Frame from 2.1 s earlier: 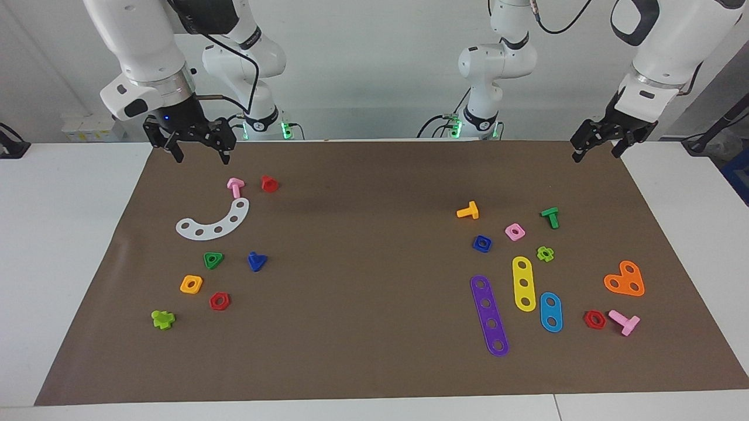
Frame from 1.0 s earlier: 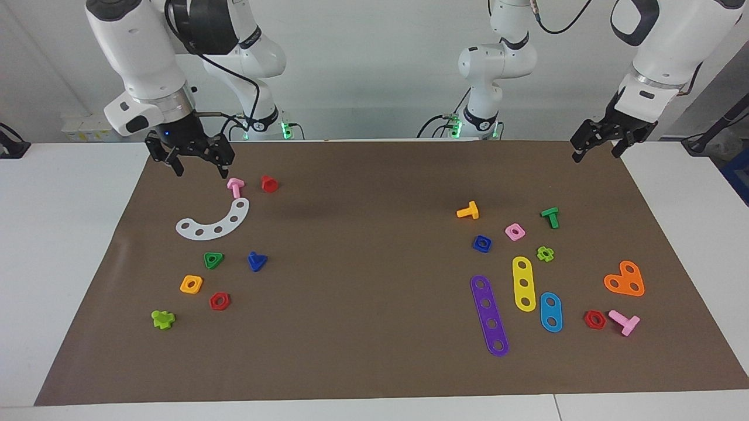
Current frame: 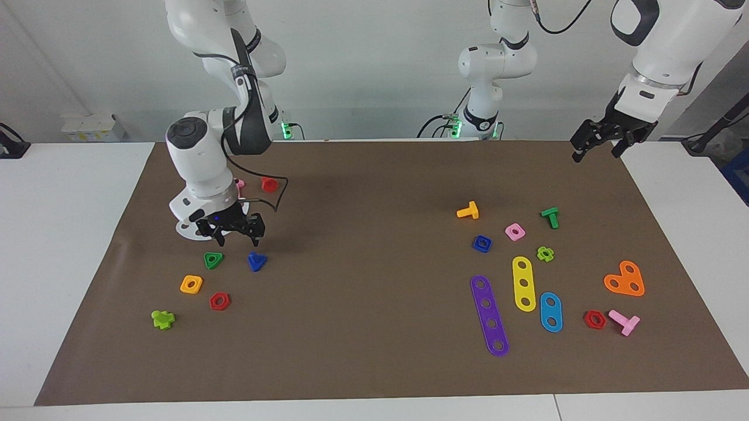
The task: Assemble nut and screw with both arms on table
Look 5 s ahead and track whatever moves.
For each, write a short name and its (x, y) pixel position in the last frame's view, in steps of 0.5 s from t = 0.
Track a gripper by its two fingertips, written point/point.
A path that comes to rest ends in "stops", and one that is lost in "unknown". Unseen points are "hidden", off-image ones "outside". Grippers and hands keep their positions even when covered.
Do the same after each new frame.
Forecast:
blue screw with triangular head: (258, 261) (258, 261) (258, 261) (258, 262) (273, 263) (322, 256) (358, 251) (378, 248) stops
robot's left gripper: (579, 158)/(616, 154) (579, 158)/(616, 154) (579, 158)/(616, 154) (579, 158)/(616, 154) (579, 158)/(616, 154) (579, 158)/(616, 154) (579, 158)/(616, 154) (576, 159)/(614, 154) (569, 164)/(605, 160) (525, 215)/(560, 214) (486, 246)/(519, 250)
robot's right gripper: (223, 244)/(255, 244) (240, 261)/(268, 260) (244, 261)/(266, 260) (251, 262)/(258, 261) (258, 263)/(265, 263) (320, 252)/(327, 252) (365, 252)/(372, 253) (374, 248)/(381, 249) (367, 243)/(387, 245) (300, 233)/(335, 240) (213, 209)/(251, 215)

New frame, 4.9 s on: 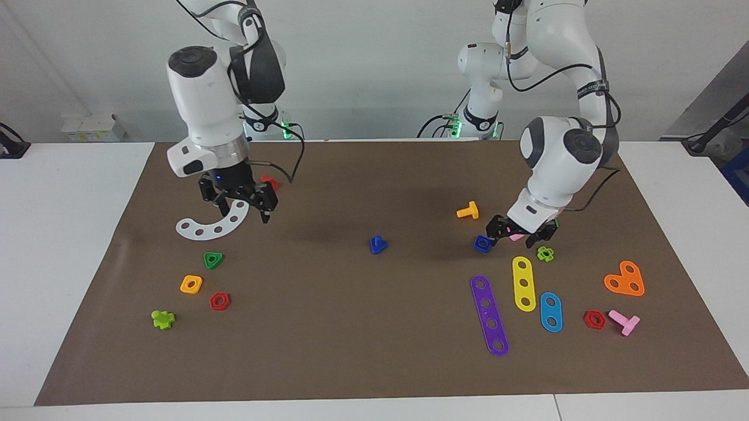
blue square nut: (482, 243) (482, 243) (482, 243) (481, 243) (472, 242) (424, 236) (385, 232) (378, 235) (378, 239) stops
robot's left gripper: (495, 243)/(529, 245) (474, 243)/(502, 255) (471, 239)/(493, 252) (475, 240)/(489, 248) (467, 242)/(482, 247) (418, 237)/(434, 238) (374, 232)/(390, 231) (369, 234)/(384, 233) (370, 239)/(385, 237) (368, 242)/(385, 240) (391, 246)/(423, 242)
robot's right gripper: (229, 214)/(266, 221) (180, 184)/(219, 190) (168, 158)/(210, 165) (175, 157)/(217, 162) stops

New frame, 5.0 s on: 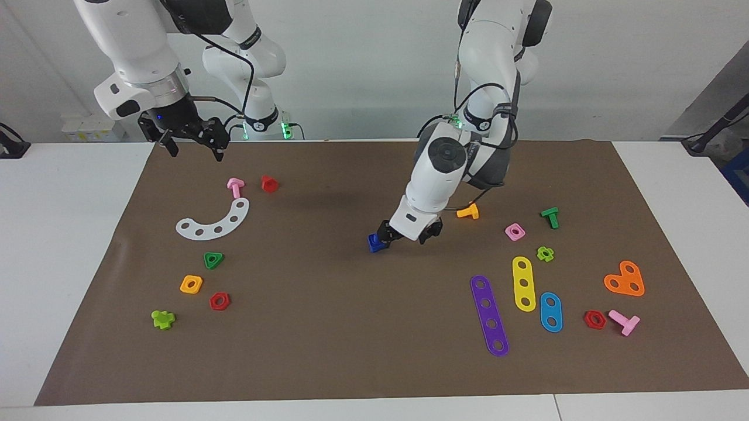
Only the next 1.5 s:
robot's left gripper: (387, 245)/(419, 242) (504, 228)/(538, 228) (551, 186)/(586, 185) (572, 159)/(610, 157)

